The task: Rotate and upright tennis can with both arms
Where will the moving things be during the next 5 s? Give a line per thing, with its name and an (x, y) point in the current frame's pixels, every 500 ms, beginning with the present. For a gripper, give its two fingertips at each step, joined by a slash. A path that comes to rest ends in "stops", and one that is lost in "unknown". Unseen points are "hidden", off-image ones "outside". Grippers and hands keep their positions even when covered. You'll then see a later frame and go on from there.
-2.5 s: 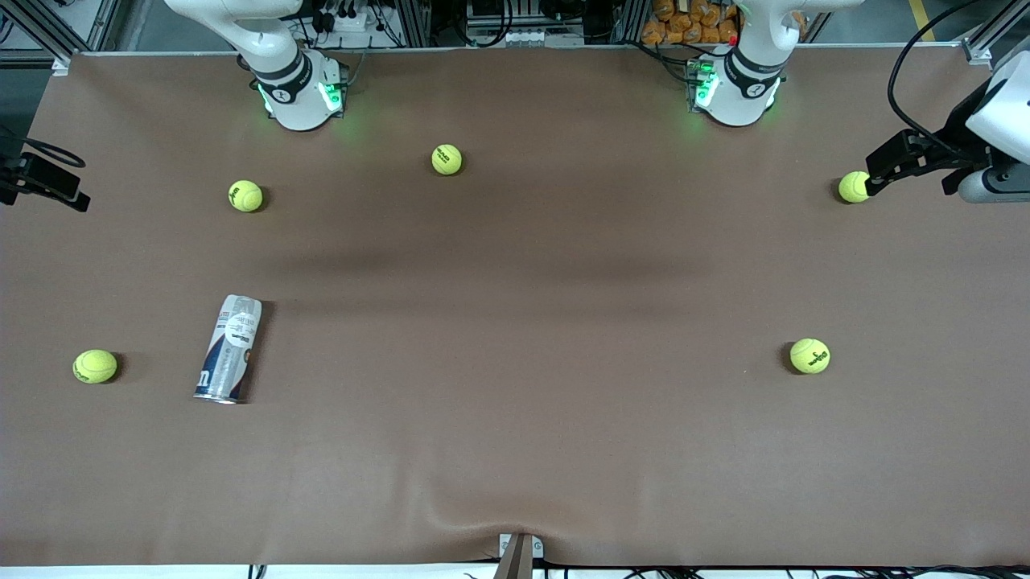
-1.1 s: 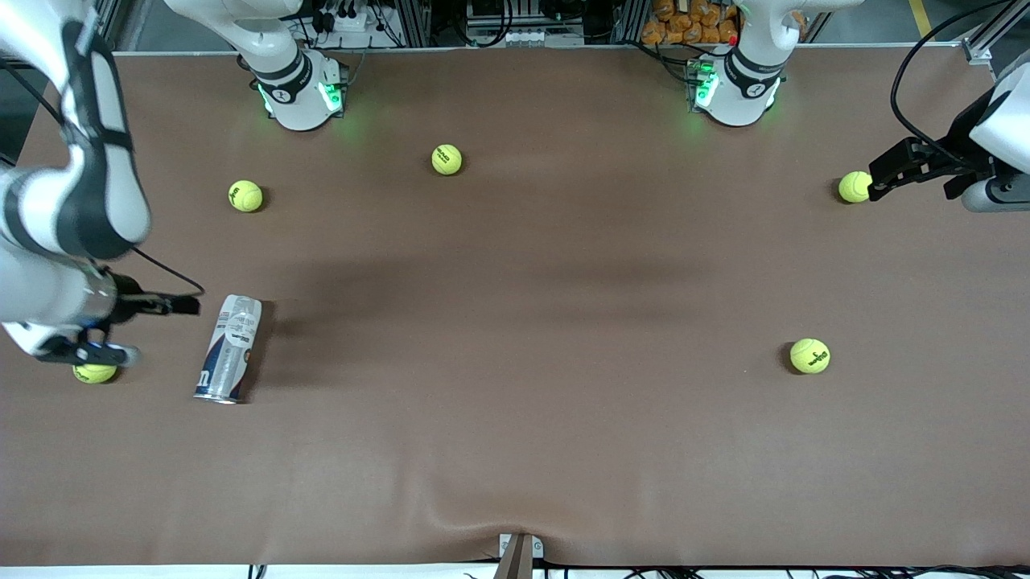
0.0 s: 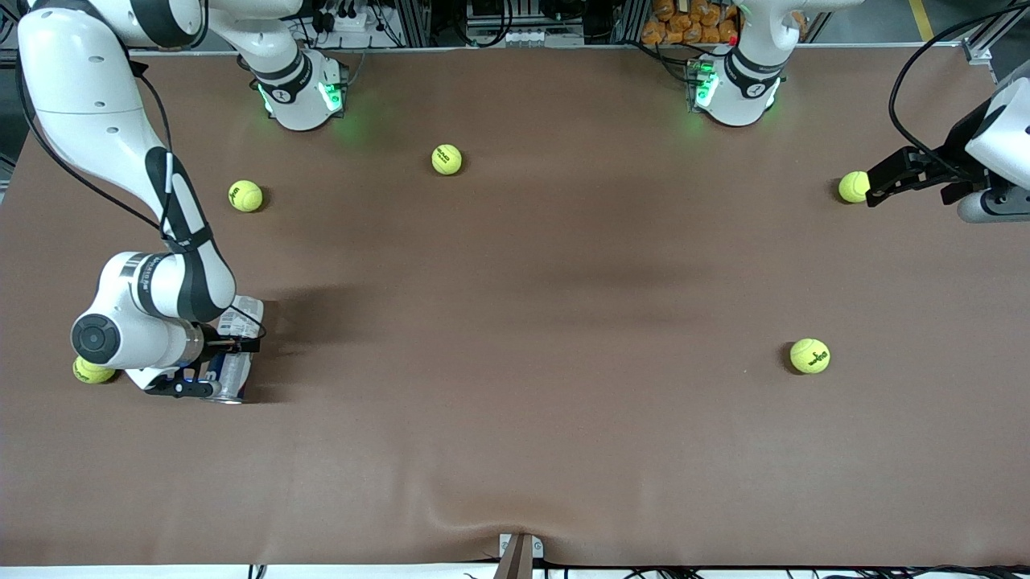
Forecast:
white and blue tennis can: (232, 351) (248, 363) (339, 368) (453, 330) (486, 301) (496, 307) (504, 314) (504, 299) (504, 283) (503, 262) (502, 261)
robot's left gripper: (871, 201)/(941, 198) (874, 201)/(943, 198) (881, 202)/(951, 198) (886, 202)/(955, 197) (890, 203)/(959, 197) (822, 228)/(879, 228) (701, 292)/(734, 288) (603, 316)/(619, 302) (578, 312)/(585, 304) (562, 302)/(571, 295) (567, 288)/(576, 281)
robot's right gripper: (213, 343)/(254, 345) (232, 355)/(263, 349) (316, 371)/(345, 350) (427, 337)/(442, 309) (483, 314)/(485, 293) (492, 322)/(493, 294) (497, 322)/(498, 287) (474, 314)/(486, 279) (376, 343)/(412, 310) (270, 355)/(318, 330) (174, 330)/(228, 315)

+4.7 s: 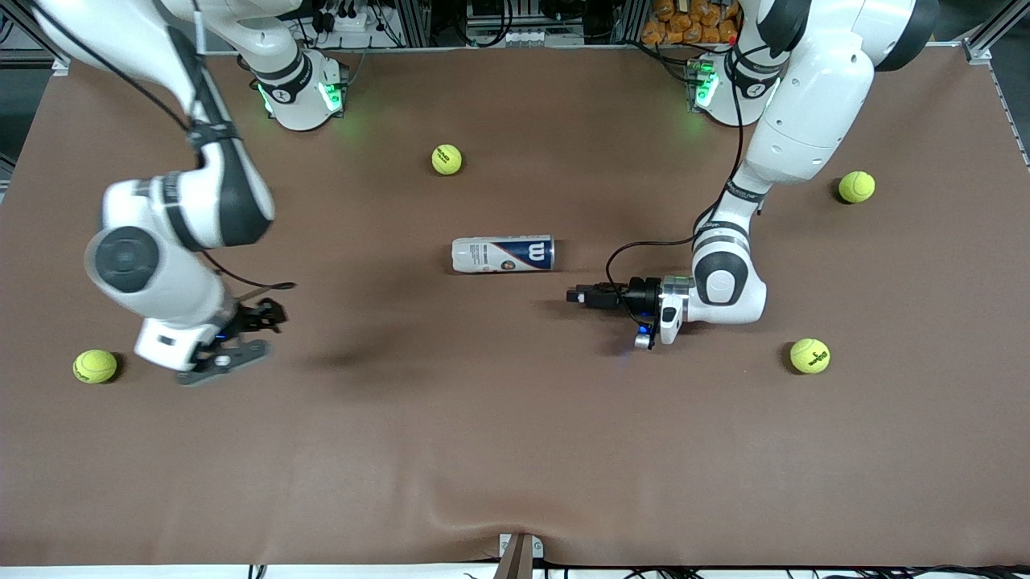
white and blue tennis can: (502, 254) (502, 266) (504, 281) (503, 277) (496, 282) (496, 295) (523, 306) (543, 305) (532, 295) (514, 289) (500, 288)
robot's left gripper: (566, 297)/(575, 290) (565, 279)/(574, 273) (558, 278)/(565, 271) (539, 284)/(546, 278) (533, 288)/(535, 286) (536, 307)/(536, 306) (554, 318)/(556, 318) (540, 297)/(543, 297) (521, 279)/(524, 280) (492, 272)/(494, 272) (477, 270)/(498, 275)
robot's right gripper: (223, 349)/(274, 329) (157, 321)/(211, 306) (115, 303)/(174, 289) (65, 253)/(131, 251) (41, 228)/(111, 230) (53, 246)/(120, 248) (55, 252)/(122, 254) stops

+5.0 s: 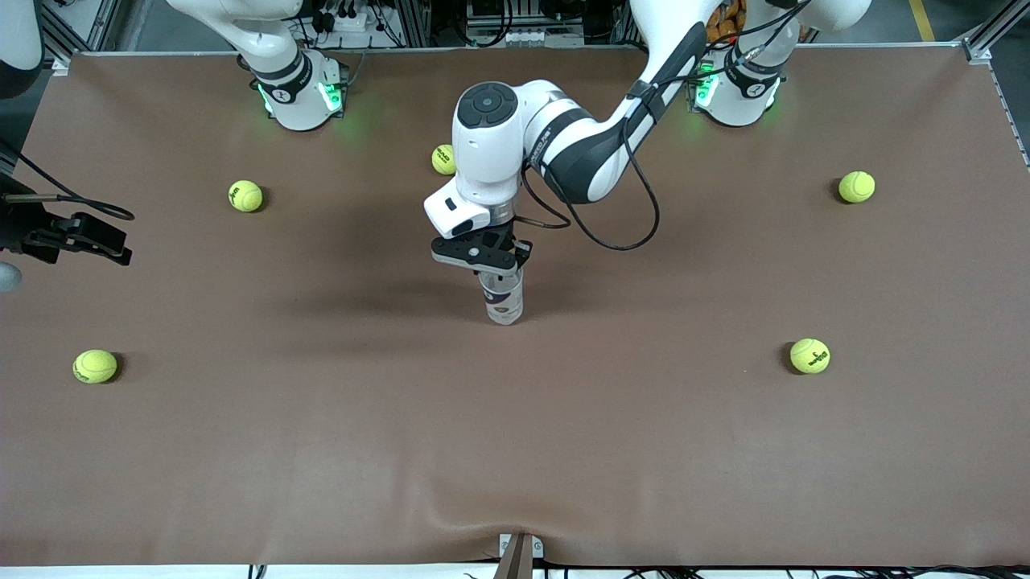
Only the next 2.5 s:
robot's left gripper: (477, 270)/(498, 275) (490, 258)/(548, 266) (730, 258)/(798, 241) (876, 256)/(945, 238) (904, 228)/(970, 213) (883, 194)/(952, 188)

